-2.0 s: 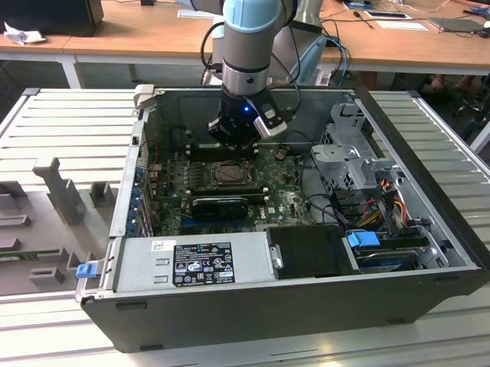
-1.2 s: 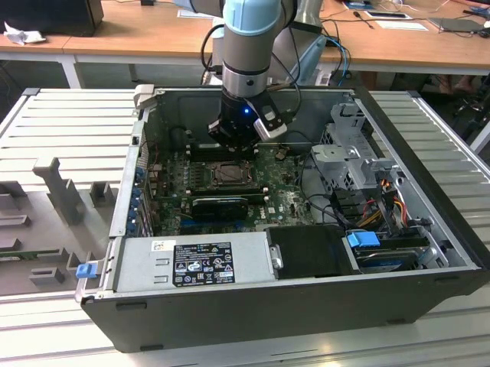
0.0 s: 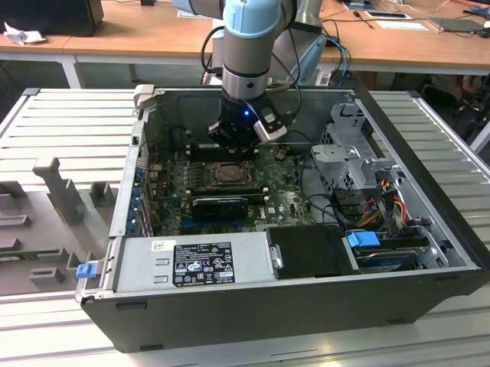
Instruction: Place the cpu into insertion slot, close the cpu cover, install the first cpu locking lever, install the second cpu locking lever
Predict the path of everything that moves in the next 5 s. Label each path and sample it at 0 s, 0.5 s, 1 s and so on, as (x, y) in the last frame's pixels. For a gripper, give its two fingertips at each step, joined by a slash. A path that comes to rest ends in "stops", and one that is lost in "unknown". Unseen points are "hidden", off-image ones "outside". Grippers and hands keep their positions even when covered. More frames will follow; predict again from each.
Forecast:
gripper: (237, 161)/(237, 161) (237, 160)/(237, 160) (238, 155)/(237, 155) (238, 156)/(238, 156) (238, 157)/(238, 157) (238, 159)/(238, 159) (239, 152)/(239, 152) (240, 146)/(239, 146) (240, 152)/(240, 152) (241, 160)/(240, 160) (241, 169)/(240, 169)

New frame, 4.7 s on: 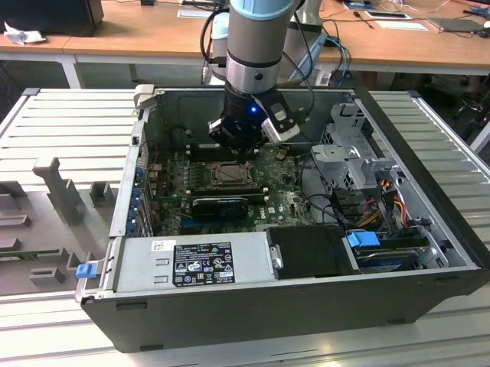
second metal CPU locking lever: (230, 176) (230, 176) (230, 177) (230, 180) (230, 183) stops
gripper: (240, 164)/(240, 164) (241, 172)/(241, 172) (241, 175)/(240, 175) (228, 179)/(227, 179) (222, 183)/(222, 183) (219, 186)/(219, 186) (215, 187)/(214, 187) stops

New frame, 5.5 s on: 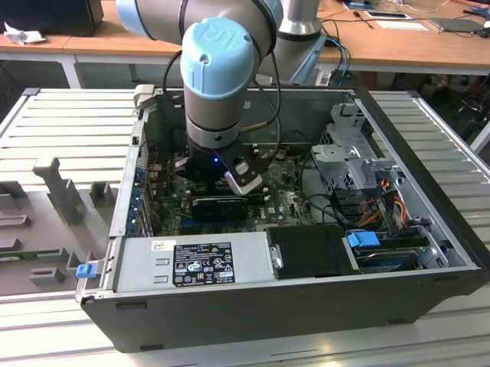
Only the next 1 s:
gripper: (210, 187)/(210, 187) (210, 184)/(210, 184) (210, 177)/(210, 177)

